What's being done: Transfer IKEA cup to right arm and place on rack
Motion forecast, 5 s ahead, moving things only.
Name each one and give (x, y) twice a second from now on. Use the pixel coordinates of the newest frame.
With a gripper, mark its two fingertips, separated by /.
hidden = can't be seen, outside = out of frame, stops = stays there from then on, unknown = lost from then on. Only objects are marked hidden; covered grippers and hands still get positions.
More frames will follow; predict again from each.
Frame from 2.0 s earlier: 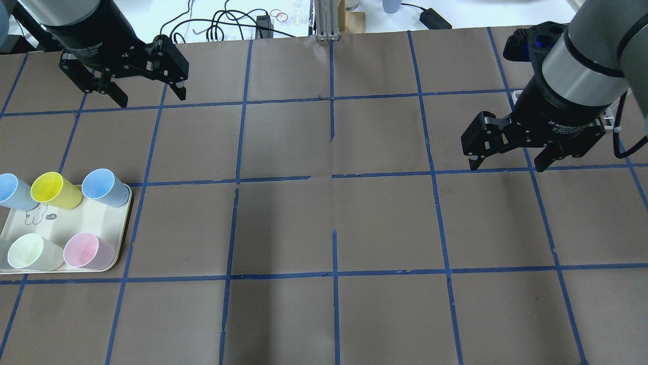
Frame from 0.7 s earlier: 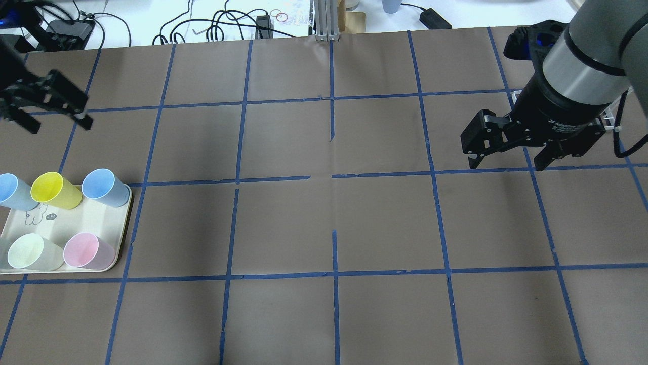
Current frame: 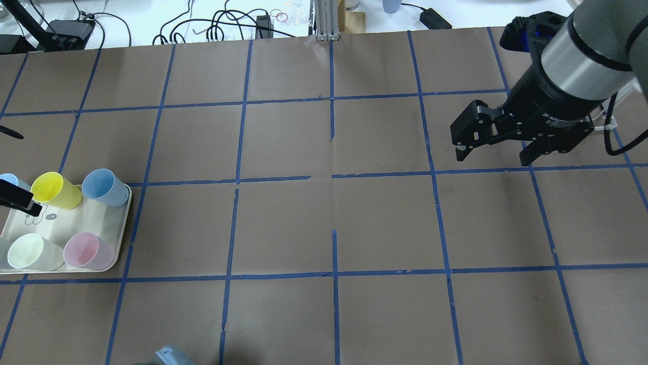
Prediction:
light blue plastic cup: (105, 188) (105, 188) (105, 188) (105, 188) (105, 188) (105, 188) (105, 188) (105, 187) (98, 177) (131, 159) (216, 114)
robot's left gripper: outside/(38, 210) (6, 211)/(44, 215) (30, 188)/(67, 186) (53, 178)/(88, 178) (62, 174)/(96, 175) (68, 178)/(99, 179) (75, 182)/(100, 183) (88, 184)/(90, 184) (78, 173)/(79, 173) (115, 160)/(116, 159) (201, 123)/(202, 123)
robot's right gripper: (452, 152)/(507, 157) (403, 134)/(451, 147) (374, 89)/(410, 121) (365, 41)/(382, 91) (363, 42)/(372, 93) (362, 52)/(368, 108) (364, 32)/(364, 90) stops

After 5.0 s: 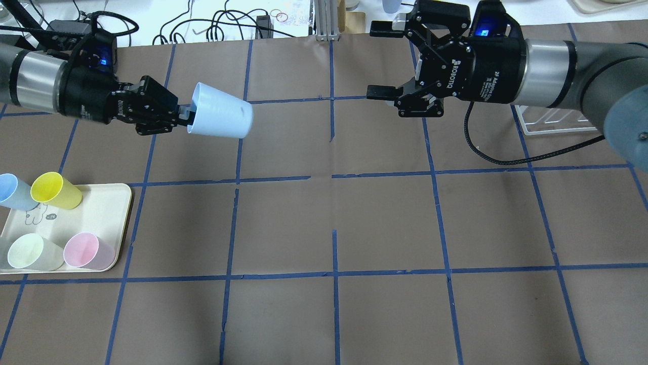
light blue plastic cup: (220, 112) (290, 89) (319, 79) (329, 76) (329, 76) (330, 77) (330, 78) (351, 62) (375, 42) (432, 60) (489, 96)
robot's left gripper: (205, 122)/(206, 121) (280, 107)/(280, 106) (307, 97)/(307, 96) (313, 95)/(313, 94) (314, 95)/(314, 94) (314, 95)/(314, 94) (315, 95)/(315, 94) (315, 101)/(313, 87) (308, 100)/(305, 76) (280, 124)/(281, 95) (233, 152)/(252, 130)
robot's right gripper: (364, 34)/(361, 89) (364, 35)/(361, 90) (362, 38)/(359, 93) (352, 42)/(351, 98) (343, 44)/(343, 100) (338, 51)/(339, 94) (338, 51)/(339, 92) (345, 39)/(345, 82) (384, 17)/(379, 60) (433, 32)/(436, 69) (477, 70)/(498, 91)

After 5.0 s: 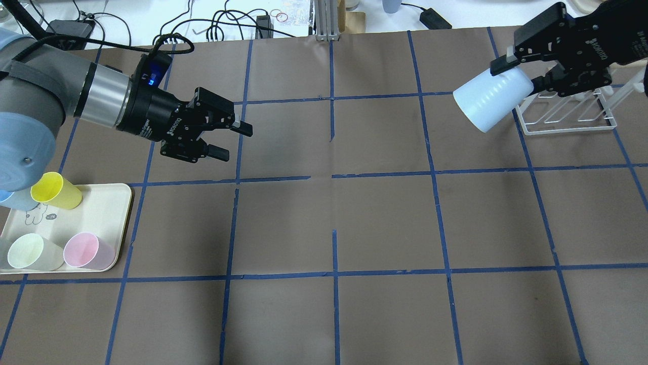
light blue plastic cup: (492, 97) (554, 96) (589, 87) (599, 80) (597, 87) (593, 93) (589, 95) (581, 103) (574, 108) stops
robot's left gripper: (230, 152)/(250, 131) (177, 143)/(219, 136) (142, 115)/(195, 116) (140, 105)/(193, 105) (127, 109)/(180, 107) (130, 113)/(183, 111) stops
robot's right gripper: (480, 70)/(501, 91) (538, 76)/(570, 77) (572, 64)/(607, 59) (576, 63)/(609, 57) (578, 71)/(609, 66) (573, 75)/(602, 71) (569, 77)/(597, 74) (562, 85)/(589, 82) (555, 92)/(582, 90) (554, 93)/(581, 90) (554, 89)/(594, 86)

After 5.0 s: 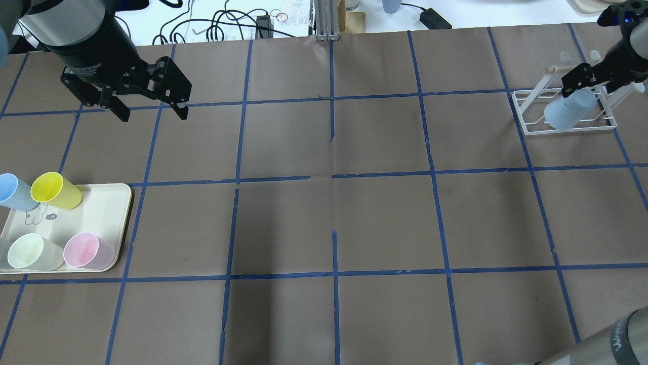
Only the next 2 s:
robot's right gripper: (555, 89)/(594, 85) (561, 89)/(604, 90) (517, 95)/(566, 100) (457, 115)/(510, 118) (460, 129)/(516, 132)

